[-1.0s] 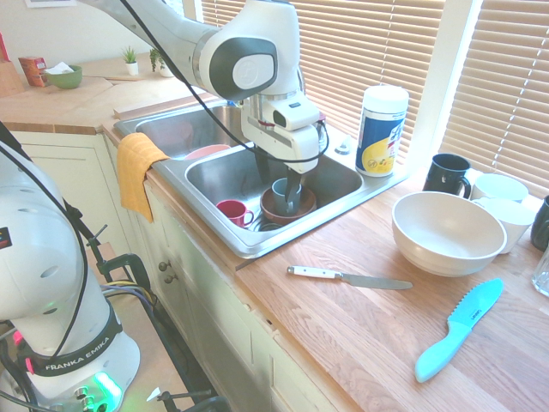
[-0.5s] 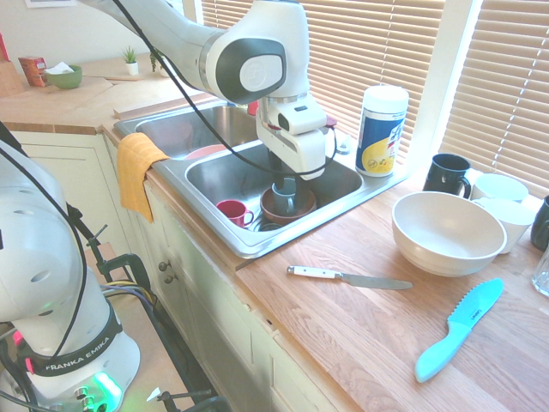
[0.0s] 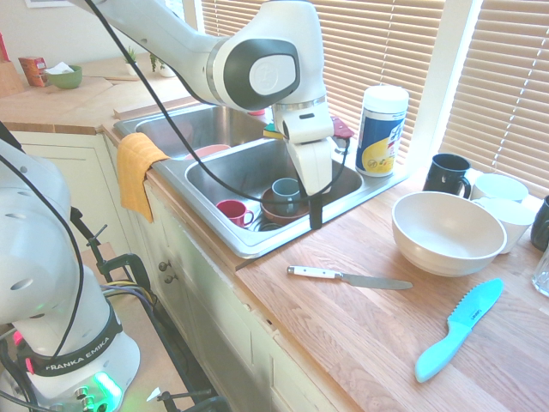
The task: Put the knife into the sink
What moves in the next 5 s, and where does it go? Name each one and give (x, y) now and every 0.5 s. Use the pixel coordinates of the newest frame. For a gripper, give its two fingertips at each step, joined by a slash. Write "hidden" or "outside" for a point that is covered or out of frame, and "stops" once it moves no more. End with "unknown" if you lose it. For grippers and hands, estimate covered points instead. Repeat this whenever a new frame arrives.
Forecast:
white-handled knife: (349, 277) (349, 277) (349, 277) (349, 277) (351, 281) (352, 285) (351, 276) (350, 265) (342, 245) (316, 212) (296, 180)
robot gripper: (316, 228)/(305, 204) (307, 258)/(303, 231) (310, 270)/(307, 243) (314, 282)/(312, 254) (316, 280)/(315, 260) (318, 274)/(316, 263) (319, 271)/(317, 262) (319, 268)/(317, 261) (315, 249)/(313, 242) (291, 218)/(289, 211) (277, 187)/(274, 181)

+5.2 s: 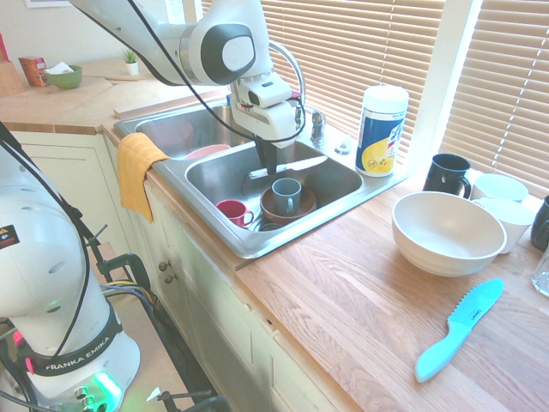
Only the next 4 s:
white-handled knife: (288, 167) (289, 181) (289, 194) (290, 212) (289, 222) (288, 228) hidden hidden hidden
robot gripper: (272, 174)/(268, 169) (274, 188)/(270, 183) (275, 201)/(272, 197) (277, 219)/(274, 214) (278, 228)/(275, 223) (279, 235)/(275, 230) (281, 239)/(274, 232) (288, 242)/(269, 227) (291, 215)/(273, 199)

